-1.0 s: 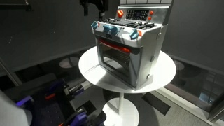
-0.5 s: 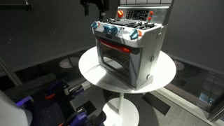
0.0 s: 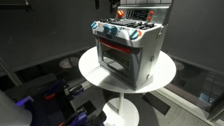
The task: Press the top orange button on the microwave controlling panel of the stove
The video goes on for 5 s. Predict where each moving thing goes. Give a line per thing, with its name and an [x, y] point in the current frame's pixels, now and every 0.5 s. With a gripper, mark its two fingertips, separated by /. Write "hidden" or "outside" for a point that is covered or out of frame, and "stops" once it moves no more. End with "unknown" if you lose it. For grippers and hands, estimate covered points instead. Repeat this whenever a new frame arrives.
black robot gripper: [97, 9]/[112, 13] [114, 7]/[129, 9] [128, 10]/[142, 11] [138, 11]/[152, 13] [144, 13]/[157, 14] [147, 14]/[160, 15] [149, 14]/[162, 15] [150, 14]/[163, 14] [145, 11]/[158, 12] [130, 9]/[144, 10] [113, 7]/[128, 8]

